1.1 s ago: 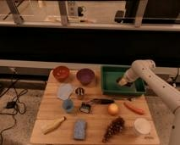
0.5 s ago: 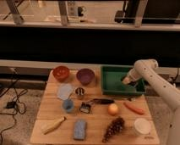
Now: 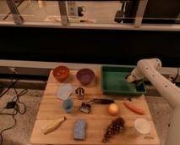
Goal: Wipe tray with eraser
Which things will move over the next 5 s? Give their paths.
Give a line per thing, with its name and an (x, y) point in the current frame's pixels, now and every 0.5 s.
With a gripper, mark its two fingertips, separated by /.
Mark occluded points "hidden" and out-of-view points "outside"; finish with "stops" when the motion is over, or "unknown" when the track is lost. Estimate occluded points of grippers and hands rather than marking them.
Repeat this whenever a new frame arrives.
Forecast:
black eraser: (134, 80) (136, 79) (136, 79) (133, 75) (132, 75) (127, 76) (119, 76) (115, 77) (116, 79) (118, 81) (118, 83)
robot's right gripper: (130, 77)/(132, 76) (133, 77)/(134, 76) (133, 77)/(134, 76) (130, 73)/(131, 71) (128, 73)/(129, 72) (123, 74)/(124, 73) (115, 74)/(116, 72) (110, 75)/(111, 73) (113, 76)/(114, 74) (115, 78)/(116, 77) (115, 81)/(115, 79)

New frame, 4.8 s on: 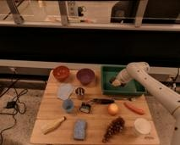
robot's right gripper: (114, 80)/(115, 79) (115, 80)/(116, 79) (116, 80)/(117, 79) (116, 80)/(117, 79) (116, 80)/(117, 79) (114, 83)/(119, 76) (113, 86)/(121, 74) (113, 86)/(121, 74) (113, 86)/(121, 74) (113, 85)/(121, 74) (112, 84)/(120, 72)

